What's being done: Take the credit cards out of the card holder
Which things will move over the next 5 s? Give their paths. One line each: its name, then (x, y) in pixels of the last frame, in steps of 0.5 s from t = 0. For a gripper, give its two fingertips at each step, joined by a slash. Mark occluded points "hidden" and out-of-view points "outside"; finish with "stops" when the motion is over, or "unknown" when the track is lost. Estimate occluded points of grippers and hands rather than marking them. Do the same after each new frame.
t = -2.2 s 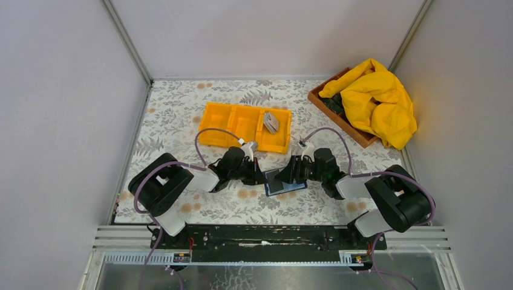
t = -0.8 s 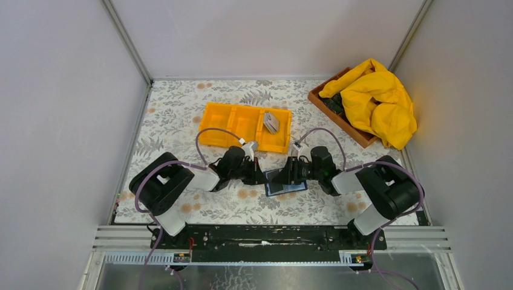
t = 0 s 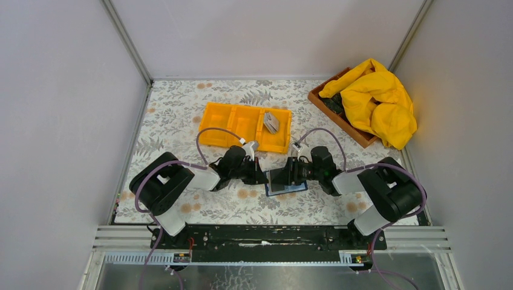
black credit card: (277, 181) (280, 179) (279, 179) (278, 179) (288, 175) (292, 171) (289, 171) (279, 176) (275, 179) (275, 163) (275, 146)
robot's left gripper: (269, 181)/(269, 181) (268, 180)/(268, 180) (268, 180)/(268, 180) (268, 179)/(268, 179) (267, 179)/(267, 179) (265, 179)/(270, 179) (267, 169)/(273, 172) (269, 169)/(273, 171) (273, 168)/(273, 169) (275, 175)/(275, 175) (272, 141)/(272, 141)
robot's right gripper: (272, 181)/(277, 181) (277, 180)/(281, 179) (283, 174)/(285, 174) (284, 173)/(284, 173) (295, 170)/(295, 170) (303, 164)/(303, 164) (293, 165)/(293, 165) (285, 170)/(285, 170) (281, 172)/(281, 172) (280, 175)/(280, 175) (295, 158)/(300, 157)

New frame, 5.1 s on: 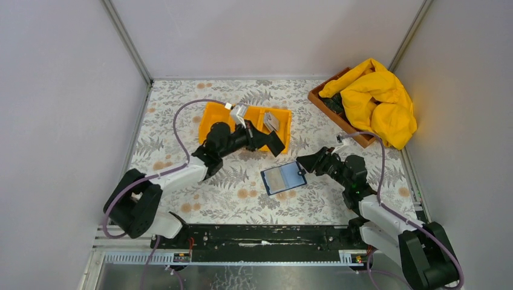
black credit card: (275, 144) (273, 123) (279, 119) hidden hidden hidden hidden hidden (268, 123) stops
robot's left gripper: (272, 137)/(272, 137) (266, 118)/(266, 118) (278, 111)/(278, 111) (277, 113)/(277, 113) (276, 115)/(276, 115) (272, 114)/(272, 114) (267, 118)/(268, 118) (263, 117)/(267, 117) (258, 114)/(262, 114) (255, 121)/(259, 121) (261, 167)/(261, 167)
robot's right gripper: (297, 158)/(302, 158) (300, 165)/(305, 166) (300, 165)/(305, 166) (302, 165)/(306, 166) (302, 165)/(307, 166) (302, 165)/(307, 166) (302, 165)/(307, 166) (302, 165)/(307, 166) (302, 165)/(307, 166) (301, 167)/(305, 167) (291, 172)/(291, 172)

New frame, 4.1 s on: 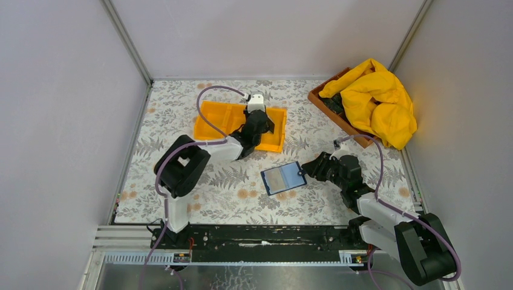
robot's left gripper: (256, 113)/(261, 113) (263, 131)/(267, 132) (258, 167)/(262, 168) (237, 164)/(256, 162) (239, 161)/(256, 159) (257, 166)/(257, 166) (264, 174)/(264, 174) (266, 174)/(266, 174) (269, 172)/(269, 172) (273, 174)/(273, 174) (276, 170)/(276, 170)
robot's right gripper: (302, 165)/(307, 166) (302, 167)/(302, 167) (288, 173)/(288, 173) (281, 185)/(281, 185) (279, 185)/(279, 185) (276, 167)/(280, 165) (286, 170)/(286, 170) (284, 171)/(284, 171) stops

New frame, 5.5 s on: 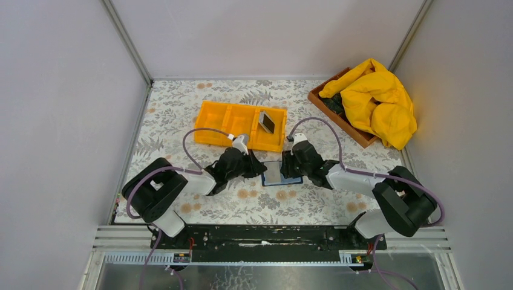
robot's left gripper: (265, 167)/(266, 167) (250, 157)/(251, 157) (247, 160)/(247, 160) (247, 162)/(247, 162) (249, 165)/(249, 165) (256, 165)/(256, 165) (262, 169)/(262, 169) (274, 172)/(274, 172) (278, 171)/(278, 171) (289, 170)/(289, 170) (269, 172)/(269, 172)
robot's right gripper: (281, 170)/(290, 168) (266, 167)/(281, 162) (265, 172)/(281, 166) (268, 171)/(280, 166) (267, 172)/(278, 167) (270, 170)/(279, 168) (267, 171)/(276, 170) (265, 173)/(275, 172) (270, 165)/(283, 163) (285, 162)/(294, 161) (283, 171)/(283, 171)

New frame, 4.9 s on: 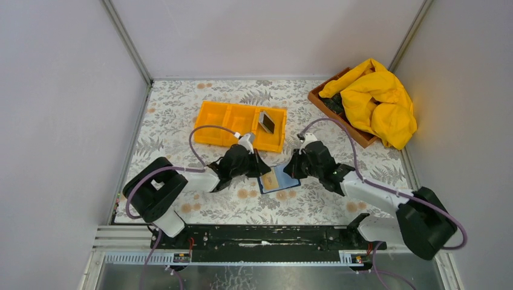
robot's left gripper: (271, 169)/(271, 169) (265, 178)/(265, 178) (266, 178)/(266, 178) (265, 178)/(265, 178) (265, 180)/(265, 180) (266, 181)/(266, 181) (267, 181)/(267, 181) stops
robot's right gripper: (285, 169)/(285, 169) (278, 174)/(278, 174) (277, 174)/(277, 174) (277, 175)/(277, 175) (277, 175)/(277, 175) (275, 174)/(281, 174) (274, 175)/(280, 175) (275, 176)/(280, 175) (274, 174)/(279, 174) (272, 175)/(276, 175) (271, 181)/(275, 180)

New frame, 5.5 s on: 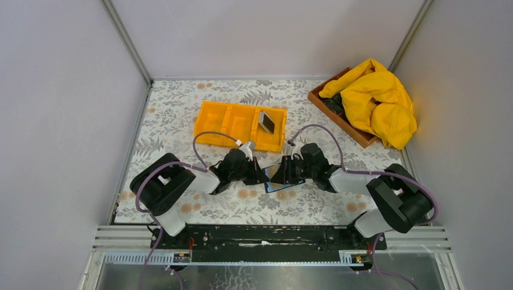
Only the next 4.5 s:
gold credit card: (276, 176) (281, 173) (284, 170) (285, 171) (281, 182) (277, 192) (278, 191) (278, 190) (279, 175) (273, 117)
robot's left gripper: (269, 178)/(269, 178) (268, 178)/(268, 178) (268, 177)/(268, 177) (264, 174)/(273, 175) (272, 176)/(277, 181) (276, 182)/(276, 184) (275, 182)/(276, 185) (275, 183)/(275, 183) (274, 177)/(274, 177) (268, 111)/(268, 111)
robot's right gripper: (271, 180)/(275, 179) (277, 175)/(280, 175) (283, 176)/(283, 176) (288, 170)/(288, 170) (283, 181)/(283, 181) (280, 196)/(280, 196) (282, 194)/(282, 194) (282, 193)/(282, 193) (291, 173)/(300, 169) (303, 172)/(313, 170)

